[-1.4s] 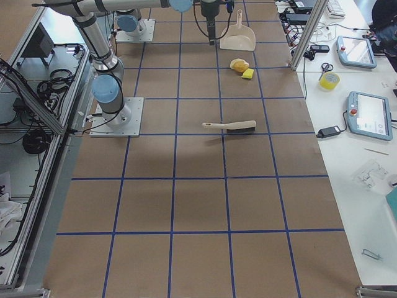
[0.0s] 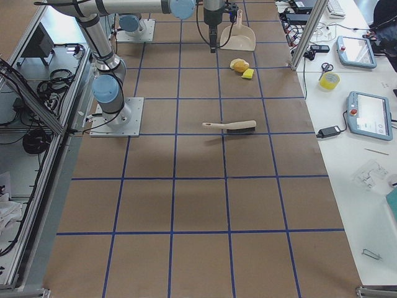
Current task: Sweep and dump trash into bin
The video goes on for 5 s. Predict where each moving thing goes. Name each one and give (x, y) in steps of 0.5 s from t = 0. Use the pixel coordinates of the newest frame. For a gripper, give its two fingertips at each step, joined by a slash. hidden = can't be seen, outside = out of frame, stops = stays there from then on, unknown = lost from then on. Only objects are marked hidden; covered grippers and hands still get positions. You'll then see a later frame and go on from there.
beige hand brush with dark bristles: (233, 127) (233, 127) (233, 127) (233, 127) (233, 126) (233, 125) (233, 124) (235, 112) (238, 99) (238, 88) (238, 79)
robot's left gripper: outside outside outside (242, 1)/(229, 3) (246, 12)/(233, 12) (244, 17)/(232, 16) (244, 18)/(232, 18) (244, 19)/(232, 18) (244, 20)/(232, 19) (241, 20)/(234, 20) (240, 20)/(236, 20)
robot's right gripper: (213, 40)/(213, 53) (218, 62)/(218, 76) (220, 95)/(224, 109) (213, 117)/(218, 131) (208, 120)/(212, 133) (207, 122)/(211, 133) (209, 126)/(210, 130) (214, 116)/(215, 121) (216, 94)/(216, 98) (213, 79)/(213, 82) (216, 73)/(216, 75)

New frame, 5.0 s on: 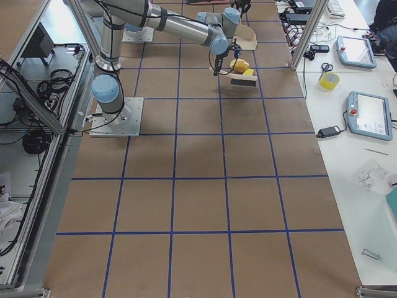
beige hand brush with dark bristles: (238, 79) (237, 77) (237, 74) (236, 72) (233, 67) (231, 63) (230, 60) (232, 56) (233, 53) (233, 51) (234, 49)
orange-brown potato-like lump: (241, 66) (241, 66) (241, 65) (241, 64) (238, 60) (236, 56) (236, 54) (238, 51) (239, 47) (239, 43) (239, 42)
pale yellow curved scrap: (235, 63) (235, 63) (235, 63) (235, 62) (233, 59) (232, 56) (233, 53) (234, 49) (233, 46) (233, 44) (233, 43)
yellow and green sponge: (248, 74) (249, 73) (249, 72) (249, 70) (246, 64) (245, 61) (244, 58) (246, 54) (249, 52) (252, 52) (252, 51)
robot's right gripper: (216, 73)/(216, 75) (218, 73)/(218, 75) (217, 71)/(217, 73) (215, 68)/(216, 70) (213, 62)/(213, 65) (210, 58)/(209, 60) (211, 52)/(210, 55) (212, 49)/(211, 52) (213, 48)/(212, 51) (214, 47)/(213, 50) (214, 44)/(214, 47)

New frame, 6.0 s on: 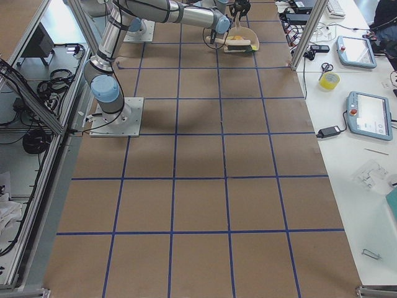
beige hand brush with dark bristles: (232, 44) (232, 39) (232, 34) (233, 29) (234, 27) (234, 26) (234, 25) (236, 24) (239, 26) (246, 36) (253, 46)
yellow and green sponge: (252, 48) (251, 46) (249, 44) (246, 40) (245, 39) (246, 38) (246, 37) (244, 42) (241, 47) (243, 44) (244, 42)
robot's right gripper: (212, 41)/(212, 44) (212, 35)/(211, 39) (212, 29)/(211, 33) (212, 24)/(211, 27) (212, 20)/(211, 23) (212, 19)/(210, 22) (214, 15)/(212, 19) (213, 18)/(212, 21) (216, 21)/(215, 24) (218, 24)/(217, 27) (225, 34)/(224, 37)

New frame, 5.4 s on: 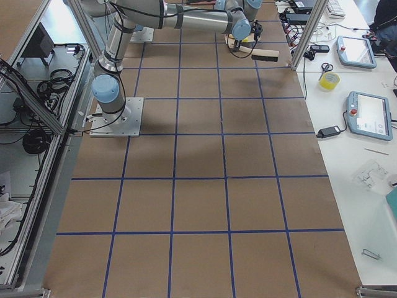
beige hand brush with dark bristles: (259, 53) (256, 72) (254, 90) (250, 103) (247, 112) (243, 120) (240, 125) (237, 126) stops
beige dustpan: (240, 32) (225, 20) (209, 7) hidden hidden hidden hidden hidden hidden hidden hidden
robot's left gripper: (237, 19)/(232, 19) (234, 7)/(230, 7) outside outside outside outside outside outside outside outside outside
robot's right gripper: (235, 48)/(234, 51) (237, 68)/(236, 72) (229, 87)/(229, 92) (222, 104)/(223, 108) (221, 116)/(221, 120) (217, 121)/(217, 125) (216, 121)/(217, 126) (216, 122)/(216, 128) (218, 118)/(219, 130) (226, 101)/(227, 115) (230, 67)/(230, 82)

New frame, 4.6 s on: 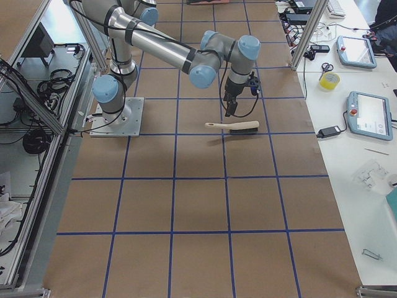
robot's left gripper: outside outside outside (241, 9)/(237, 8) (240, 18)/(235, 17) (240, 20)/(236, 20) (241, 22)/(234, 21) (242, 17)/(234, 16) (240, 7)/(231, 8) outside outside
robot's right gripper: (226, 97)/(228, 112) (231, 62)/(231, 77) (230, 36)/(230, 49) (221, 29)/(222, 41) (217, 33)/(218, 46) (220, 33)/(221, 46) (219, 33)/(221, 46) (219, 34)/(220, 47) (217, 37)/(217, 50) stops

